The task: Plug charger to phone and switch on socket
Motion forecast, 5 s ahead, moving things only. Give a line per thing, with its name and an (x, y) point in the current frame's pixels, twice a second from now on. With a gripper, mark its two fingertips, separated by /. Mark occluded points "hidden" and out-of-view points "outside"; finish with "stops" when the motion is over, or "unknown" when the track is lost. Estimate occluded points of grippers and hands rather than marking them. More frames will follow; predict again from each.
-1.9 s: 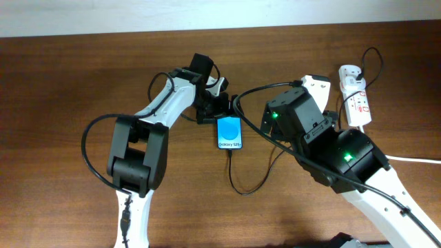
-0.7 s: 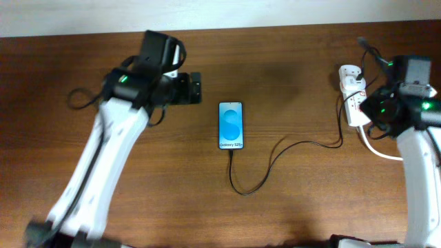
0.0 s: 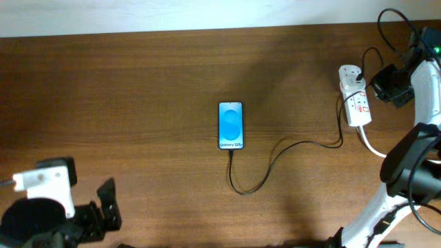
robot's left gripper: (58, 186)/(113, 178) (24, 239)/(79, 219) outside stops
robot's right gripper: (378, 96)/(378, 96) (370, 93)/(370, 93) (365, 92)/(366, 92) (361, 93)/(361, 93) (361, 93)/(361, 93) (360, 94)/(360, 94) (359, 95)/(359, 95) (359, 96)/(359, 96) (372, 86)/(372, 86) (368, 89)/(368, 89) (364, 88)/(364, 88)

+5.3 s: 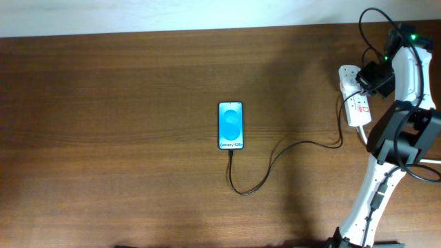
robot's left gripper: outside outside outside outside outside outside outside outside/(70, 235) (88, 164)/(120, 150) (100, 165)/(130, 152) (101, 166)/(131, 153)
robot's right gripper: (362, 94)/(362, 94) (362, 93)/(362, 93) (361, 96)/(361, 96) (365, 89)/(365, 89) (360, 96)/(360, 96) (412, 65)/(412, 66) outside outside outside outside outside

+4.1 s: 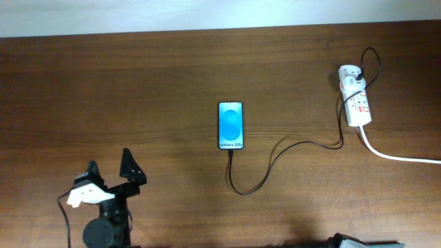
robot's left gripper: (93, 163)/(124, 150) (100, 166)/(130, 152) (104, 163)/(137, 154) (117, 157)/(154, 158) stops
robot's right gripper: outside outside outside outside outside (412, 61)/(438, 61) (398, 118)/outside (357, 156)/(399, 137) (330, 136)/(375, 128) (312, 147)/(350, 139) (306, 150)/(343, 143)

